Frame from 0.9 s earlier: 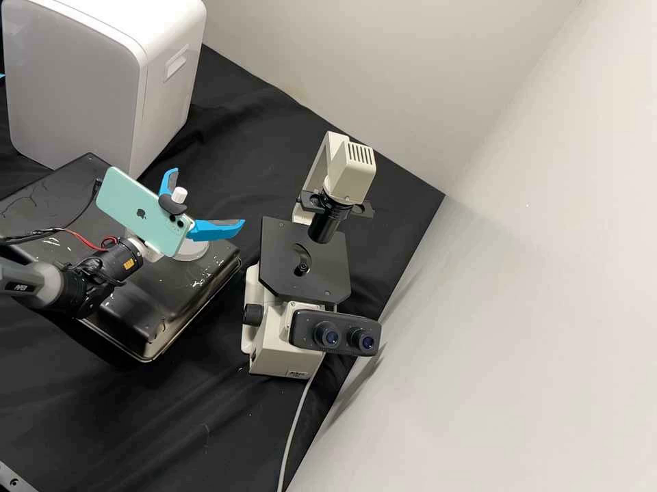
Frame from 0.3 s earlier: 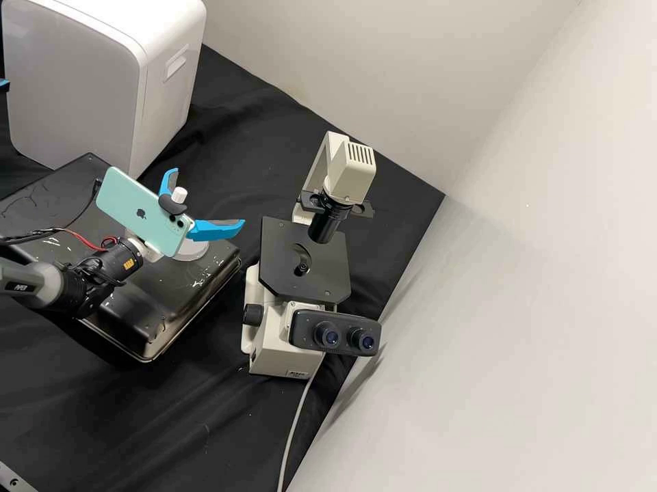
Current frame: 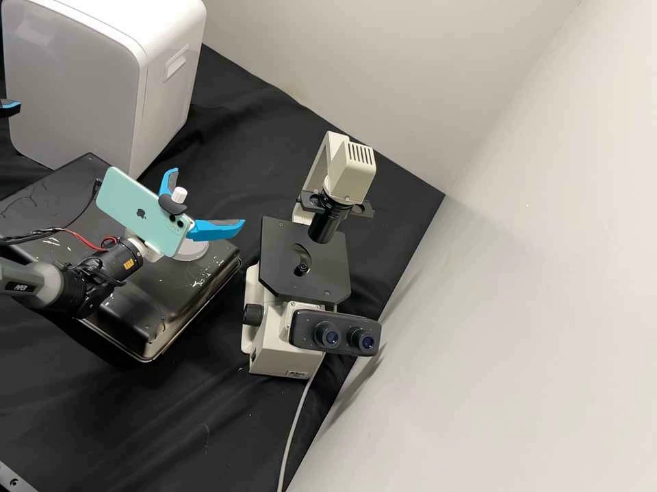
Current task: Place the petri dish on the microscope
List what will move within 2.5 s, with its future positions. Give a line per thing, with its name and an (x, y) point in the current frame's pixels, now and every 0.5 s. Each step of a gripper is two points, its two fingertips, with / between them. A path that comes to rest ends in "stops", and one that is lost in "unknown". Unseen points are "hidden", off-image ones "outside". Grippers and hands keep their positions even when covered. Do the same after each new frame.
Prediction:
left gripper: (20, 106)/(0, 70) (30, 135)/(0, 97) (26, 179)/(0, 135) (11, 188)/(0, 146) outside outside

